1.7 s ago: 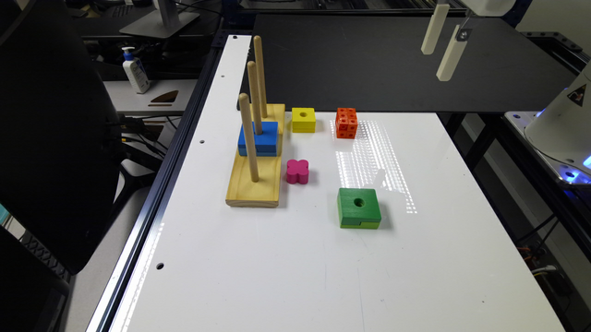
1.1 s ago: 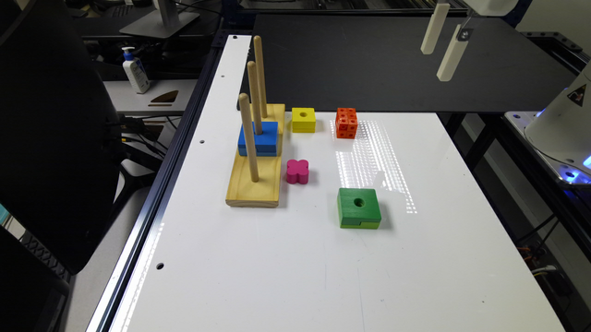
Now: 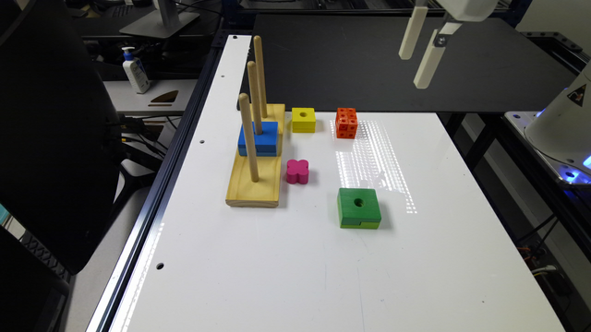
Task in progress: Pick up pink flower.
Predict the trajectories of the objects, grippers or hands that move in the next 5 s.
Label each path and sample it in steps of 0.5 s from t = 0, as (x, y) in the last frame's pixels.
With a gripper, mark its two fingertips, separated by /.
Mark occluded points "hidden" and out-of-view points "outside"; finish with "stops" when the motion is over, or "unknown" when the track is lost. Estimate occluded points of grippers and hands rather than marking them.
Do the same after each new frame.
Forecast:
white robot gripper: (420, 87)/(404, 57) (408, 92)/(393, 61) (395, 97)/(381, 65) (378, 103)/(366, 71) (361, 107)/(352, 75) (345, 111)/(337, 78) (333, 113)/(327, 80) (324, 122)/(319, 89) (317, 138)/(313, 104) (313, 145)/(309, 109) (309, 151)/(306, 115)

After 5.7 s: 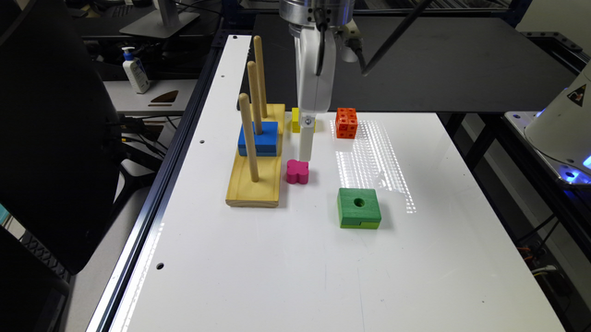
pink flower block: (297, 172) (297, 172) (297, 172) (297, 172) (297, 172) (297, 172) (297, 172) (297, 172) (297, 172) (296, 166) (297, 144)
white robot gripper: (305, 160)/(302, 123) (301, 170)/(300, 133) (300, 180)/(300, 143) (293, 186)/(294, 148) (289, 187)/(290, 149) (288, 189)/(289, 151) (293, 191)/(293, 153) (296, 191)/(296, 158) (296, 188)/(296, 162) (296, 180)/(296, 161) (297, 160)/(297, 140)

